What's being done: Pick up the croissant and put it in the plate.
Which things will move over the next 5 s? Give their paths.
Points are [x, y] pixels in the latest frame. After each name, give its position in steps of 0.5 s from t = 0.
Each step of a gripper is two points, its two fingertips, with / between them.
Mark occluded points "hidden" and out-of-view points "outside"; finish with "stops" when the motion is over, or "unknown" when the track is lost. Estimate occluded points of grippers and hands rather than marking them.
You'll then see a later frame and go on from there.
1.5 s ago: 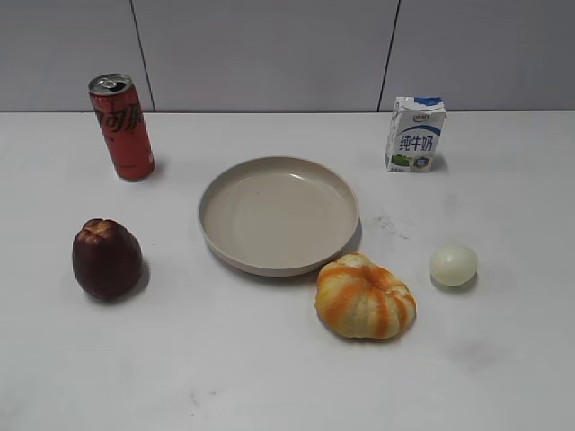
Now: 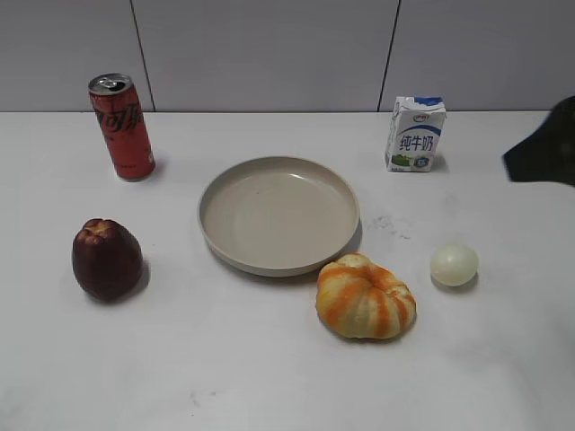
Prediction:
orange striped croissant: [365, 297] [365, 297] [365, 297] [361, 278] [342, 181] [292, 177] [274, 218] stops
robot's right gripper: [522, 155]/outside [352, 276]/[397, 236] [329, 319]/[357, 290] [352, 304]/[356, 300] [333, 165]/[338, 160] [270, 172]/[277, 166] [250, 179]/[288, 148] [313, 70]/[365, 34] [518, 120]/outside outside outside

